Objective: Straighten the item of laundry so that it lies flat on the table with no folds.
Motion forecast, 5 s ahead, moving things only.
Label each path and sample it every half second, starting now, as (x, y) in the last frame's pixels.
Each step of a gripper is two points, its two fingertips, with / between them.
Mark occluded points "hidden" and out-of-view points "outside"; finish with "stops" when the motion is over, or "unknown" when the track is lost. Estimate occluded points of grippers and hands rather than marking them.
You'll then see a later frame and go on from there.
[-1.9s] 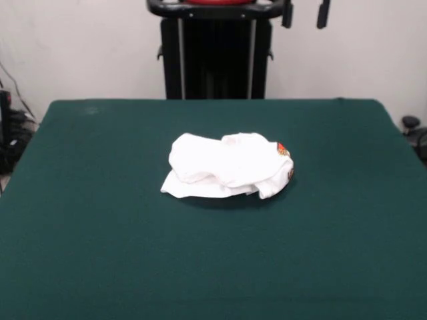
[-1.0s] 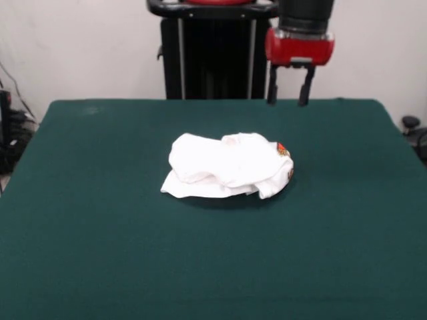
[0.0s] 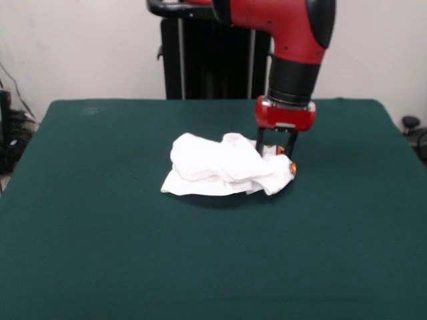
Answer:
white printed shirt: (227, 166) (227, 167) (227, 167) (228, 167) (228, 167) (228, 167) (228, 167) (228, 167) (228, 168) (243, 163) (287, 136)
gripper: (284, 161)/(263, 158) (283, 162)/(263, 159) (284, 163)/(263, 159) (285, 164)/(264, 160) (286, 154)/(264, 150) (289, 137)/(266, 132) (278, 142)/(255, 136) (257, 160)/(236, 154) (252, 169)/(247, 168) (257, 159)/(257, 159) (303, 117)/(303, 117)

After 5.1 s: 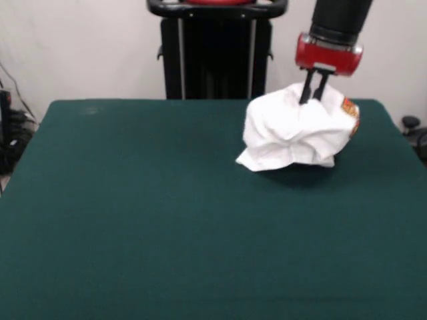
white printed shirt: (299, 128) (310, 99) (262, 94) (197, 97) (165, 97) (169, 109) (186, 123) (204, 125) (211, 121) (215, 121) (218, 131)
gripper: (312, 104)/(312, 104) (317, 77)/(317, 77) (261, 69)/(261, 68) (194, 72)/(194, 72) (162, 72)/(162, 71) (164, 83)/(164, 83) (185, 99)/(185, 99) (216, 98)/(216, 98) (209, 90)/(209, 90) (217, 90)/(216, 90) (213, 99)/(213, 99)

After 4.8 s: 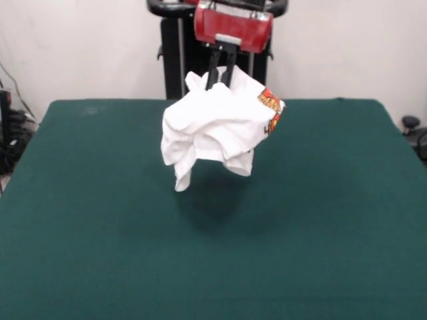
white printed shirt: (220, 121) (215, 145) (211, 164) (211, 164) (210, 164) (210, 165) (210, 166) (210, 166) (210, 166) (210, 165) (211, 154)
gripper: (219, 93)/(219, 93) (214, 107)/(207, 106) (239, 111)/(215, 105) (250, 150)/(226, 143) (232, 182)/(210, 173) (229, 187)/(208, 179) (229, 189)/(207, 180) (228, 190)/(207, 182) (222, 190)/(213, 186) (216, 190)/(216, 190) (216, 169)/(216, 169)

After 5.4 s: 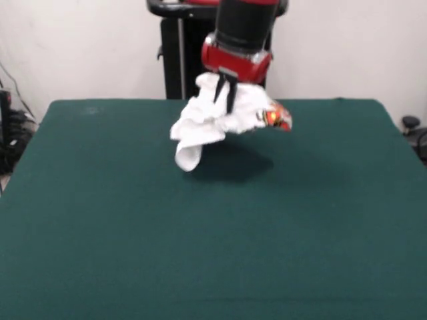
white printed shirt: (223, 115) (248, 71) (216, 71) (192, 41) (173, 54) (146, 180) stops
gripper: (222, 112)/(222, 112) (246, 66)/(246, 66) (216, 57)/(216, 57) (187, 8)/(187, 8) outside outside outside (146, 55)/(130, 41) (167, 140)/(151, 128) (220, 155)/(199, 145) (275, 144)/(249, 136)

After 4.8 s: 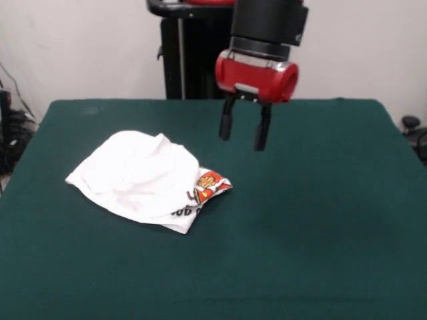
gripper: (254, 148)/(230, 139) (269, 156)/(243, 148) (271, 186)/(246, 177) (257, 190)/(237, 180) (260, 171)/(241, 159) (249, 169)/(233, 155) (226, 167)/(211, 153) (206, 167)/(192, 152) (206, 167)/(190, 153) (214, 161)/(197, 148) (210, 162)/(193, 149)

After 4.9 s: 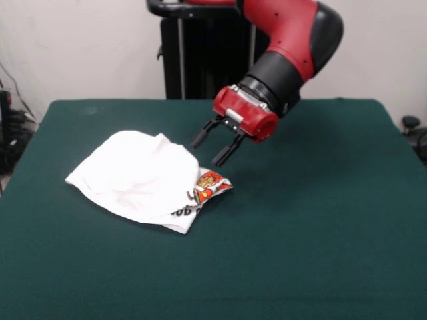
white printed shirt: (146, 180) (147, 180) (147, 180) (147, 180) (147, 180) (147, 180) (147, 181) (150, 181) (151, 181) (168, 175) (218, 148)
gripper: (212, 161)/(195, 148) (194, 174)/(178, 161) (187, 183)/(172, 169) (196, 184)/(183, 174) (186, 177)/(186, 177) (207, 186)/(191, 176) (216, 201)/(197, 191) (211, 197)/(202, 193) (205, 196)/(205, 196) (212, 190)/(212, 190) (263, 135)/(263, 135)

